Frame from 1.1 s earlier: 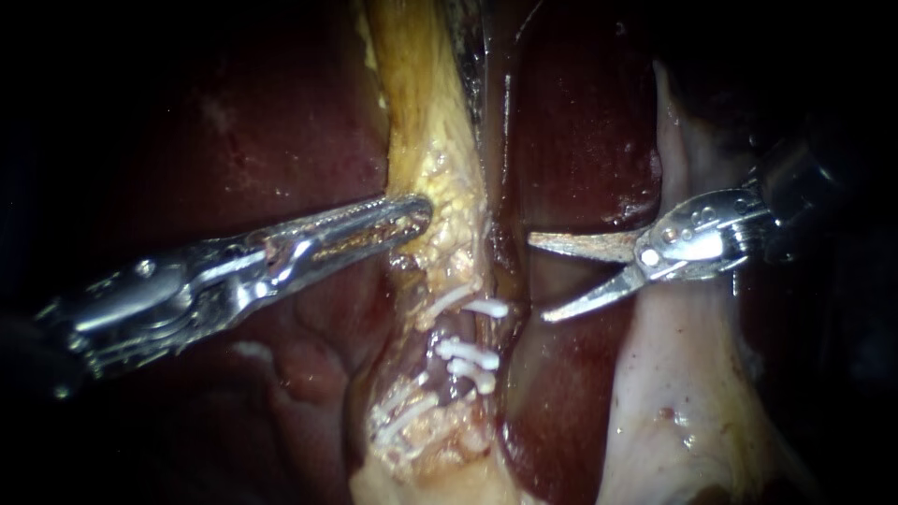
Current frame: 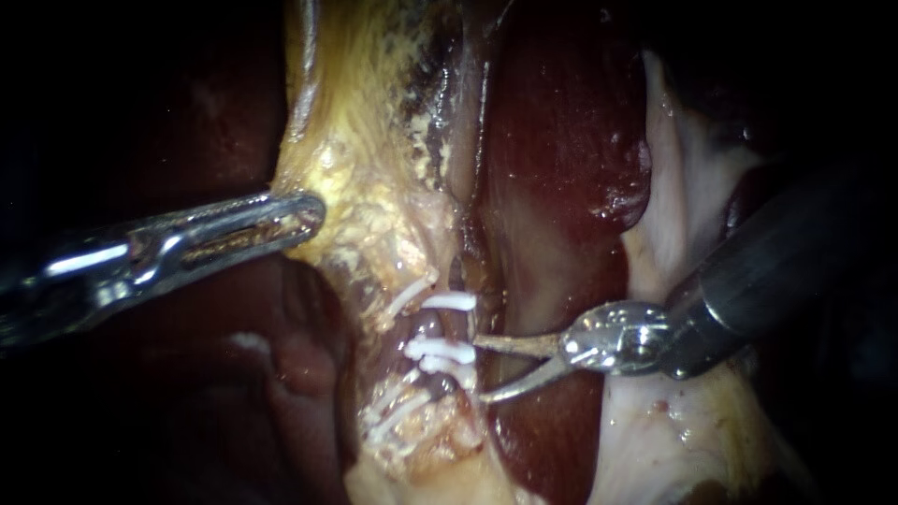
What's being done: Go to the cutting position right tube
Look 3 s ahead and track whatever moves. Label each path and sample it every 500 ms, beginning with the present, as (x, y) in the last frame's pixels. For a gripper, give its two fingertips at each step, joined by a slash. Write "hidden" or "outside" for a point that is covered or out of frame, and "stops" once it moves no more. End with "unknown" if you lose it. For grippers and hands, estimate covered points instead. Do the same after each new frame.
right gripper: (474, 341)/(481, 398) (454, 333)/(454, 386) (433, 325)/(428, 374) (420, 320)/(414, 366) (411, 318)/(408, 361) stops

